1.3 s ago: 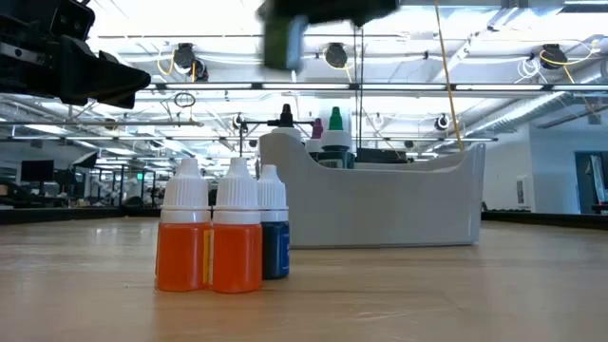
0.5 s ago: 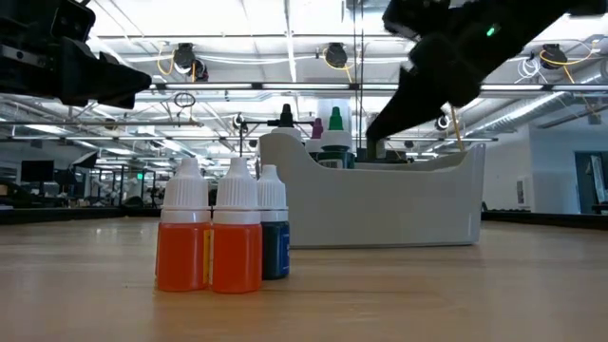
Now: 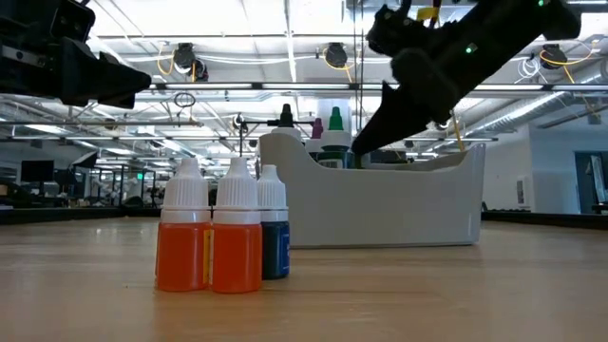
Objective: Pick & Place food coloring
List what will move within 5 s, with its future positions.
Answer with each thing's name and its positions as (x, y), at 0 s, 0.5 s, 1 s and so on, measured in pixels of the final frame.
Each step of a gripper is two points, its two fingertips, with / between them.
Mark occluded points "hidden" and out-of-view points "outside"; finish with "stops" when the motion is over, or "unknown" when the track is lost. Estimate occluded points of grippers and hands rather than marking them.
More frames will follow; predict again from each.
robot's left gripper: (151, 79)/(145, 77) (151, 78)/(146, 77) (151, 78)/(145, 77) (151, 78)/(146, 77) (151, 79)/(146, 77) (122, 65)/(112, 62) (140, 73)/(139, 72) (244, 140)/(244, 140) (257, 164)/(257, 164) (267, 175)/(267, 175) (272, 180)/(272, 180)
robot's right gripper: (354, 160)/(357, 159) (361, 182)/(363, 180) (365, 185)/(367, 184) (374, 196)/(377, 195) (359, 187)/(365, 186) (362, 128)/(366, 129) (408, 108)/(408, 108) (448, 146)/(448, 146) (457, 172)/(457, 172) (446, 180)/(446, 180) (452, 199)/(452, 199)

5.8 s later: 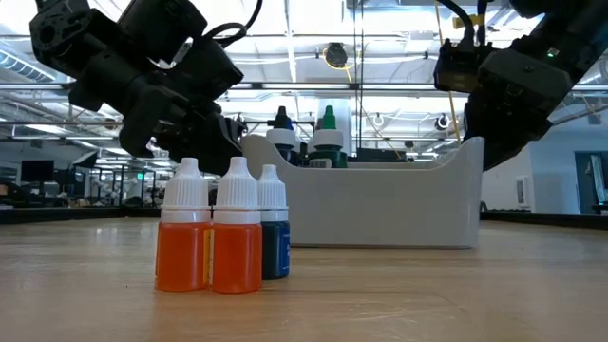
robot's left gripper: (268, 181)/(268, 181) (268, 181)/(267, 182) (258, 173)/(253, 173) (248, 188)/(242, 190) (220, 219)/(213, 222) (214, 199)/(206, 201) (177, 88)/(177, 88) outside (157, 14)/(157, 13) (192, 54)/(184, 51) (183, 132)/(122, 129)
robot's right gripper: (448, 198)/(448, 198) (446, 198)/(446, 198) (449, 196)/(449, 196) (454, 200)/(454, 200) (487, 217)/(487, 217) (487, 207)/(487, 207) (508, 141)/(508, 141) (503, 109)/(503, 109) (489, 87)/(489, 87) (493, 80)/(493, 80) (493, 80)/(493, 80)

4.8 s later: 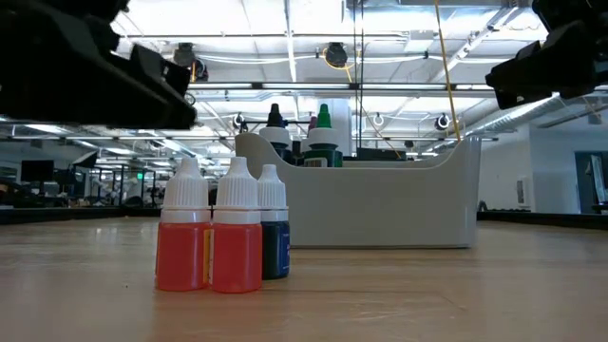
small red dropper bottle: (184, 223) (184, 223) (184, 223) (184, 223) (184, 223) hidden hidden (217, 202) (265, 122) (325, 21) (433, 47)
robot's left gripper: (194, 118)/(167, 116) (193, 154)/(126, 153) (186, 163)/(112, 158) (193, 152)/(121, 140) (216, 211)/(150, 217) (226, 203)/(165, 208) (224, 200)/(173, 203) (217, 187)/(199, 189) (244, 160)/(231, 160) outside (444, 22)/(454, 18)

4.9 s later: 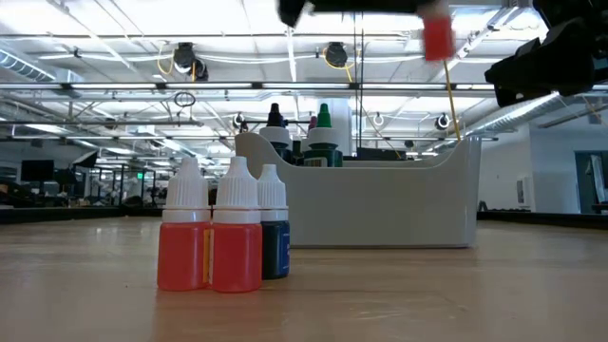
small red dropper bottle: (436, 24) (422, 138) hidden hidden hidden hidden hidden hidden hidden hidden hidden
robot's left gripper: outside (423, 114)/(432, 114) (412, 160)/(421, 162) (417, 167)/(437, 170) outside outside outside outside (170, 25)/(160, 20) (172, 27)/(162, 21) (170, 40)/(161, 34)
robot's right gripper: (492, 77)/(492, 77) (492, 80)/(492, 80) (492, 79)/(492, 79) (492, 79)/(492, 79) (492, 79)/(492, 79) (492, 78)/(492, 78) (492, 77)/(492, 77) (481, 54)/(481, 54) outside (277, 9)/(265, 19) (255, 32)/(216, 52)

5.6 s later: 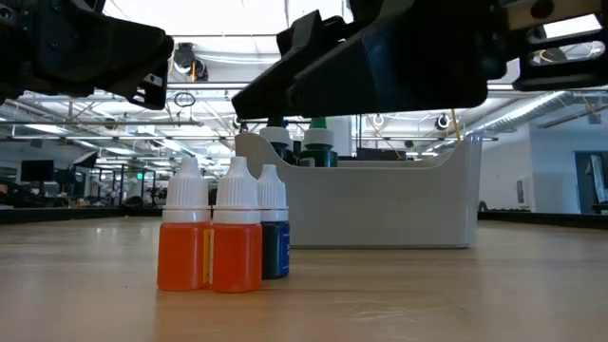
small blue dropper bottle: (270, 223) (270, 223) (270, 223) (282, 225) (312, 155) (348, 67) (369, 78) (376, 152) hidden hidden hidden
robot's left gripper: (170, 42)/(160, 36) (170, 42)/(160, 37) (170, 43)/(160, 38) (170, 43)/(160, 38) (170, 43)/(160, 38) (170, 46)/(161, 41) (170, 47)/(160, 41) (170, 54)/(160, 49) (171, 54)/(161, 49) (174, 58)/(165, 53) (174, 62)/(164, 57)
robot's right gripper: (270, 129)/(234, 130) (249, 177)/(217, 169) (253, 220)/(228, 201) (273, 238)/(248, 224) (276, 238)/(262, 231) (342, 40)/(334, 42) (364, 120)/(362, 119) (372, 154)/(370, 153) (372, 165)/(371, 164) (369, 160)/(366, 158) (337, 22)/(336, 34)

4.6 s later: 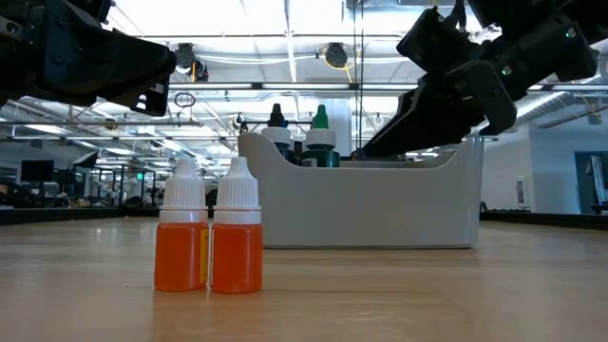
robot's left gripper: (174, 59)/(165, 54) (174, 62)/(164, 58) (181, 68)/(172, 63) (203, 83)/(197, 79) (194, 81)/(187, 75) (195, 83)/(189, 78) (200, 95)/(194, 93) (246, 100)/(241, 98) (241, 139)/(236, 138) (209, 63)/(205, 61) (199, 94)/(122, 64)
robot's right gripper: (369, 160)/(367, 159) outside outside outside outside outside (497, 14)/(497, 14) (499, 22)/(499, 22) (500, 12)/(499, 12) stops

